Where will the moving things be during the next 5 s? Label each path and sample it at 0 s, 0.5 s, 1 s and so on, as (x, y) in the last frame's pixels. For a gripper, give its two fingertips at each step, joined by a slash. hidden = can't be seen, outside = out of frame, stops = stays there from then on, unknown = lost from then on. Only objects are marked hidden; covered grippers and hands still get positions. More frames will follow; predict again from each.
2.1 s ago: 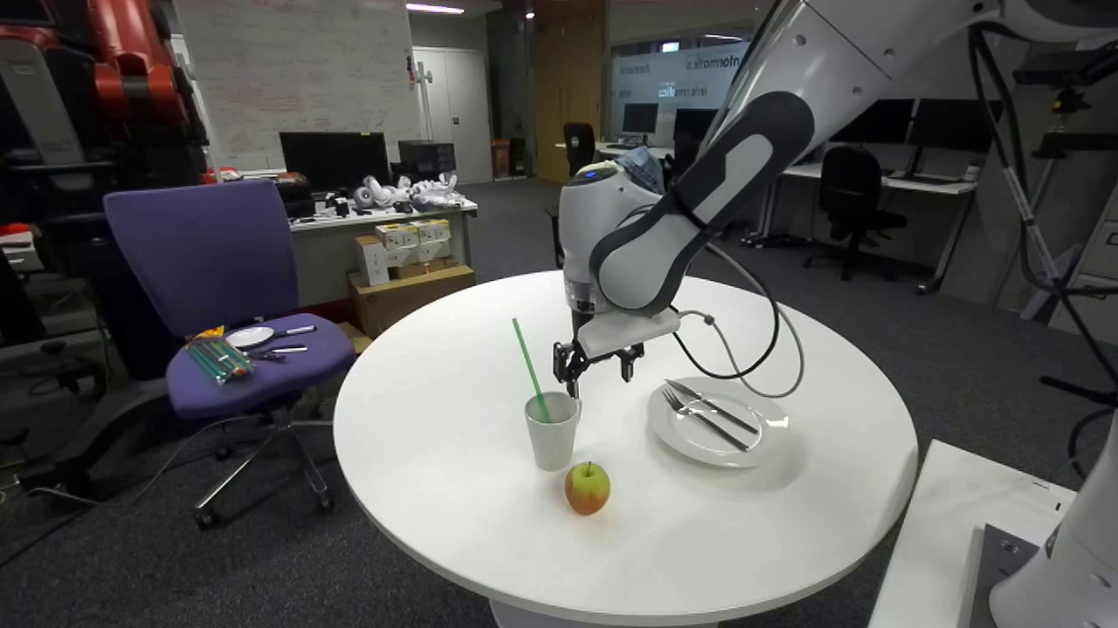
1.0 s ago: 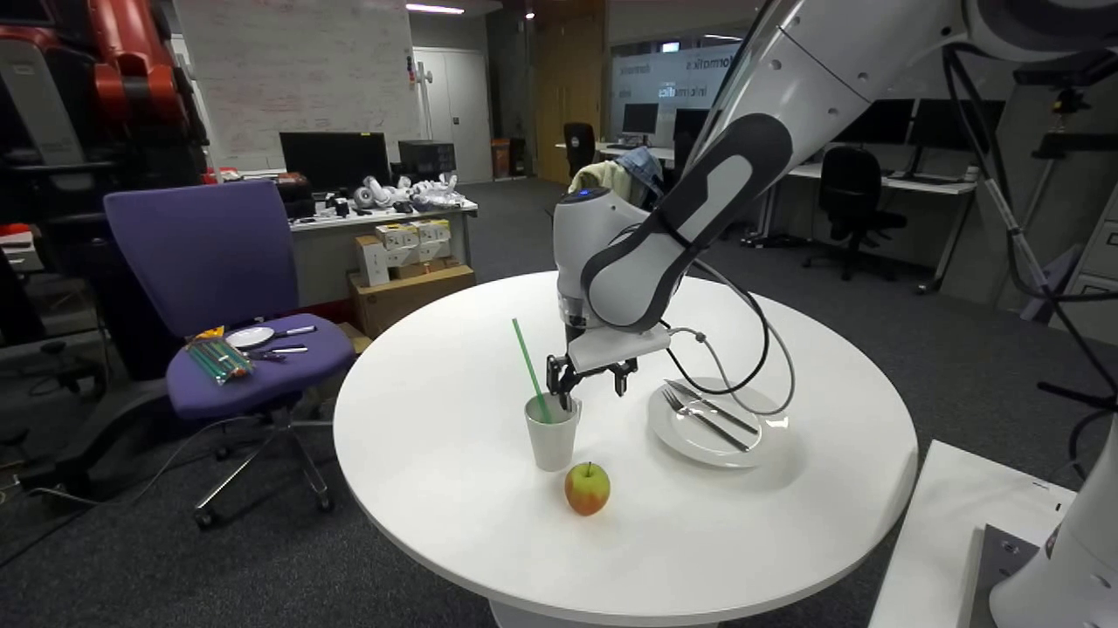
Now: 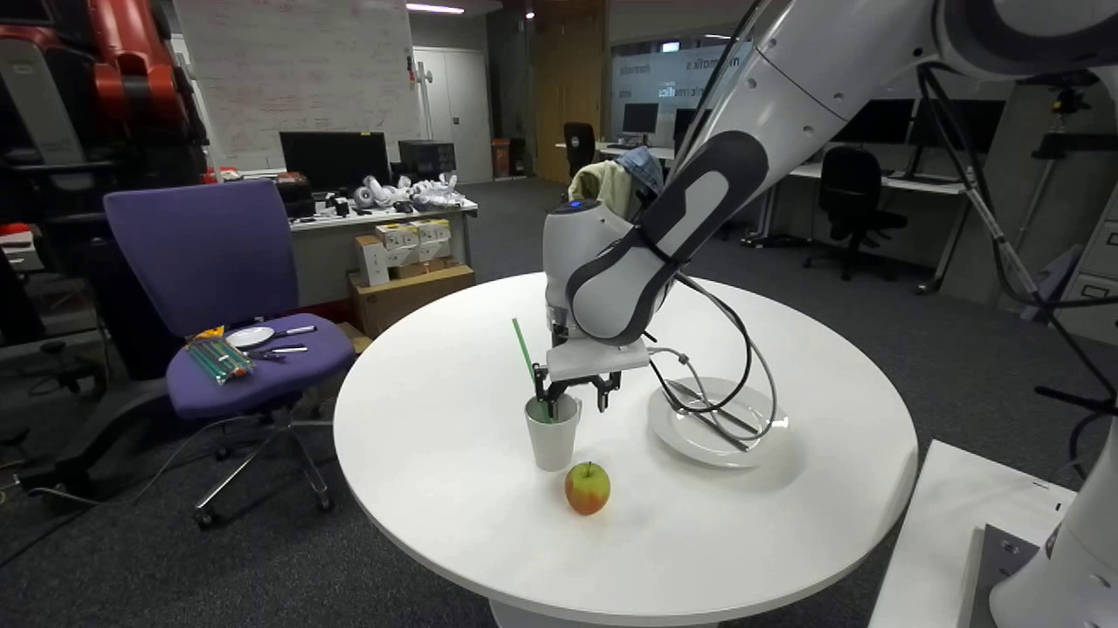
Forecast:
white cup with green straw: (552, 429) (554, 429) (550, 429) (547, 414) (578, 375) (611, 345) (642, 337) (667, 330) (682, 324) (697, 318) (701, 320)
gripper: (599, 408)/(556, 416) (585, 415)/(570, 418) (574, 413)/(568, 414) (570, 400)/(565, 401) (588, 349)/(583, 349) (638, 333)/(633, 333) (667, 318)/(663, 318) (694, 320)/(689, 320) (722, 313)/(718, 313) stops

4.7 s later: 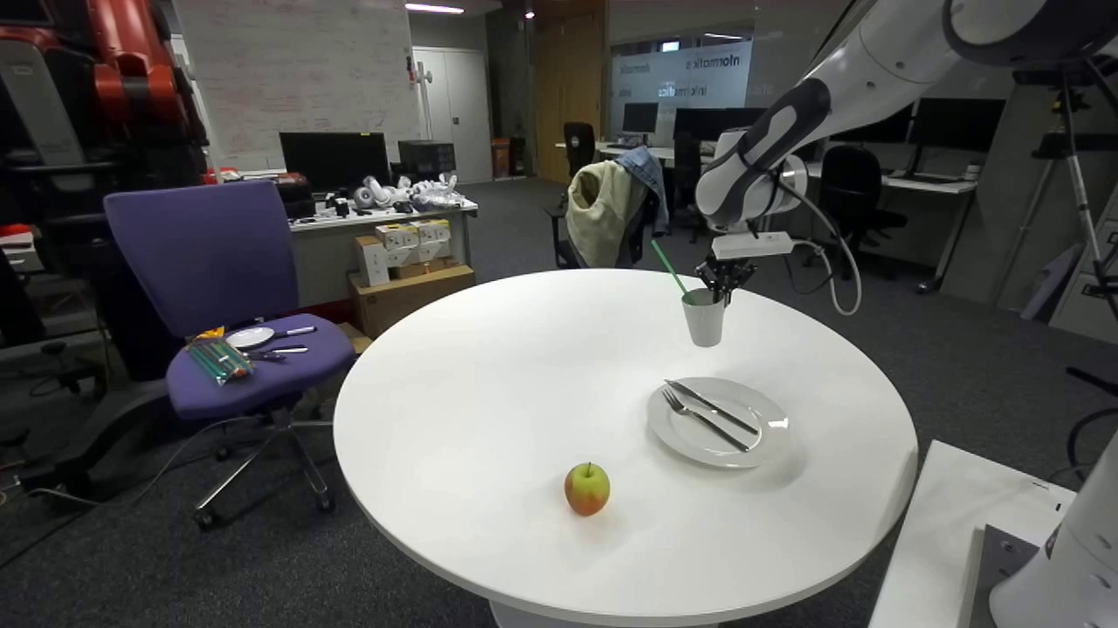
white cup with green straw: (704, 316) (700, 323) (699, 330) (695, 332) (695, 338) stops
gripper: (724, 305)/(720, 306) (720, 315)/(716, 315) (720, 322)/(716, 321) (716, 323)/(712, 322) (716, 329)/(712, 329) (715, 331)/(711, 331) (715, 335)/(711, 335) (715, 336)/(711, 336) (723, 333)/(701, 332) (725, 311)/(693, 309) (726, 297)/(692, 297)

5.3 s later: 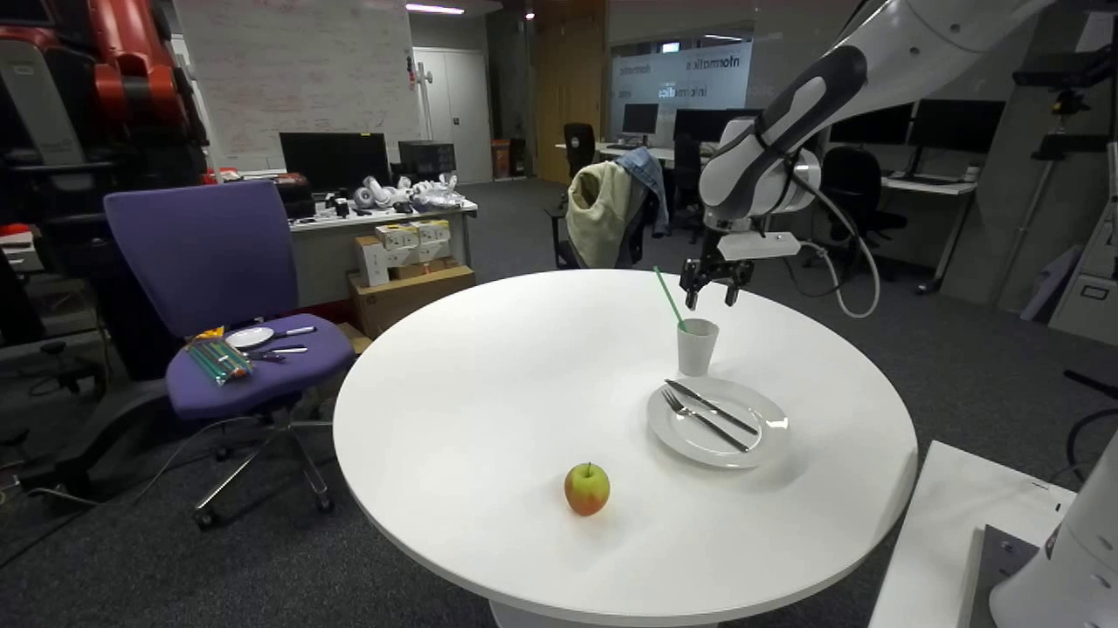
gripper: (727, 303)/(693, 308) (728, 313)/(693, 327) (720, 337)/(690, 353) (733, 347)/(705, 363) (733, 348)/(705, 364) (733, 348)/(705, 364) (714, 323)/(687, 339) (674, 336)/(653, 357) (660, 356)/(644, 381) (661, 359)/(643, 385) (628, 410)/(603, 441)

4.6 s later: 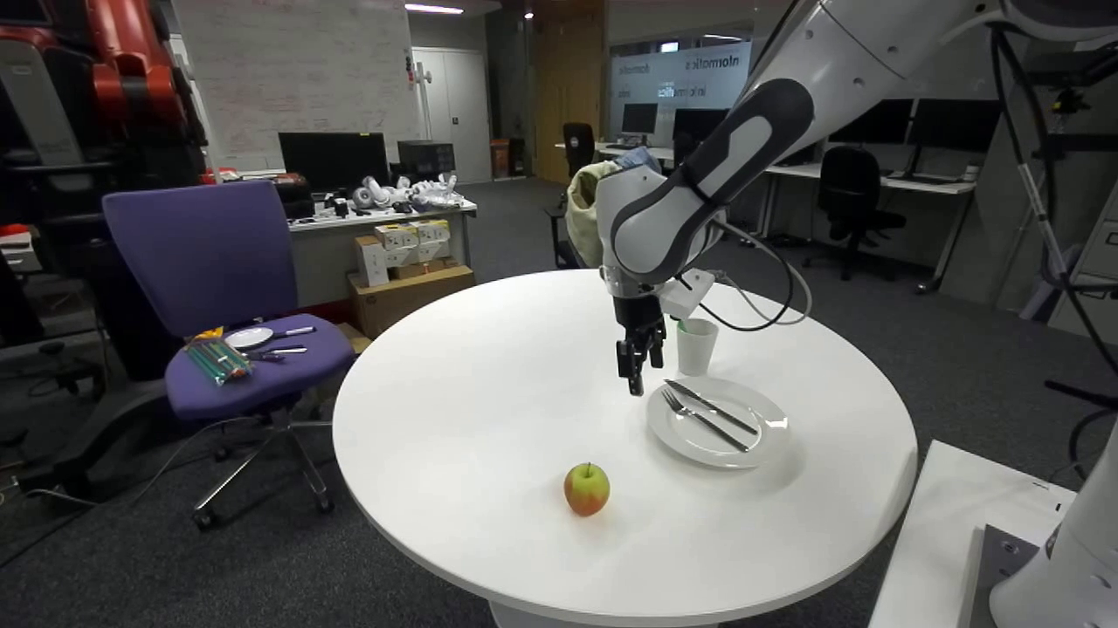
gripper: (657, 366)/(639, 392) (623, 419)/(595, 451) (612, 440)/(578, 471) (605, 444)/(569, 473) (608, 442)/(572, 471) (613, 441)/(577, 469) (616, 433)/(579, 460) (616, 426)/(579, 454) (609, 444)/(574, 475) (602, 454)/(568, 485) (597, 463)/(563, 495)

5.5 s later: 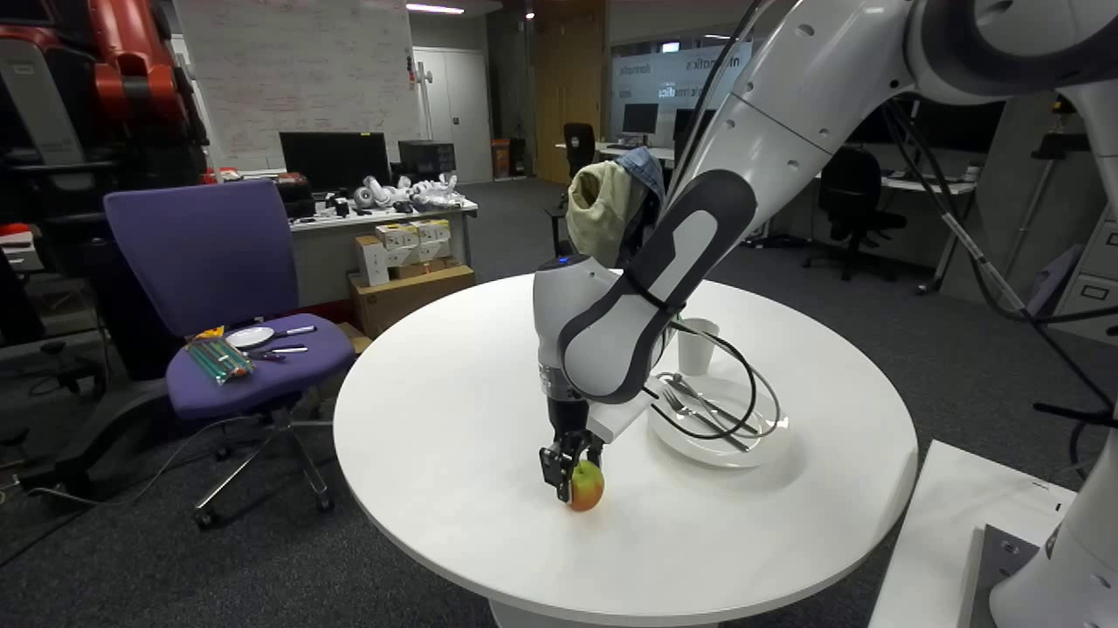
red and green apple: (582, 485) (581, 484) (590, 475) (641, 436) (692, 397) (745, 372) (799, 360) (804, 348) (765, 333) (755, 356) (752, 362)
gripper: (593, 472)/(568, 498) (591, 473)/(568, 500) (595, 465)/(571, 491) (628, 423)/(603, 446) (691, 382)/(667, 401) (764, 364)/(738, 380) (827, 352)/(798, 367) (815, 344)/(792, 361) (771, 325)/(756, 344) (761, 350)/(747, 364) (762, 349)/(749, 361)

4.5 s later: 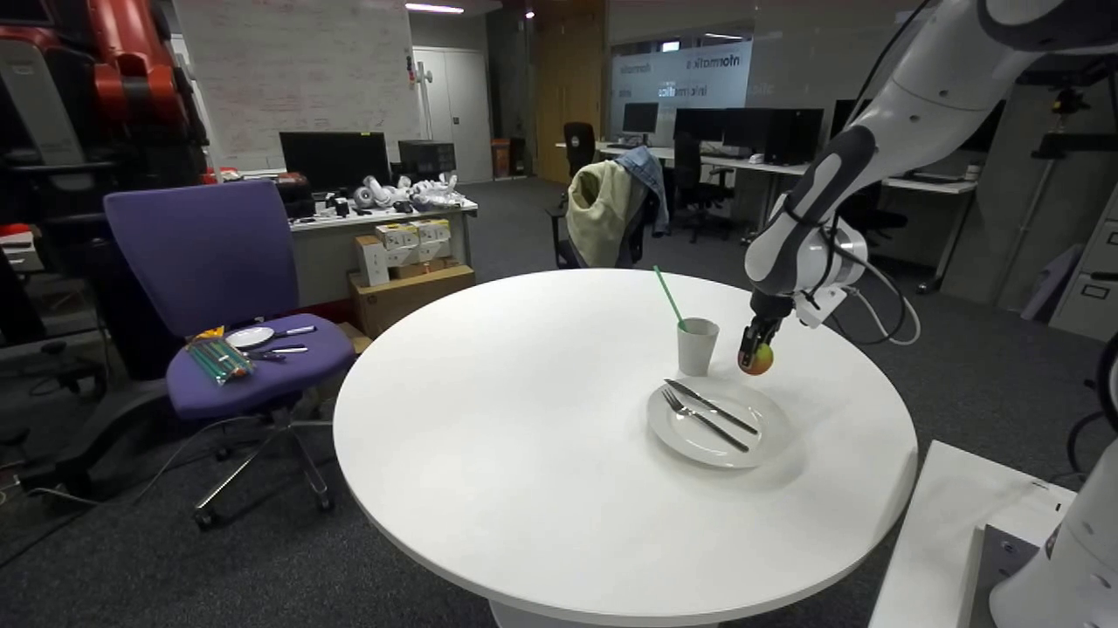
red and green apple: (755, 358) (752, 362) (749, 366) (747, 364) (747, 358) (746, 351) (732, 364) stops
gripper: (761, 351)/(747, 365) (762, 349)/(749, 361) (756, 359)/(744, 370) (753, 365)/(741, 376) (753, 364)/(739, 377) (752, 347)/(739, 359) (758, 309)/(742, 327) (752, 313)/(739, 329) (742, 346)/(734, 358) (746, 345)/(735, 367) (748, 338)/(739, 362)

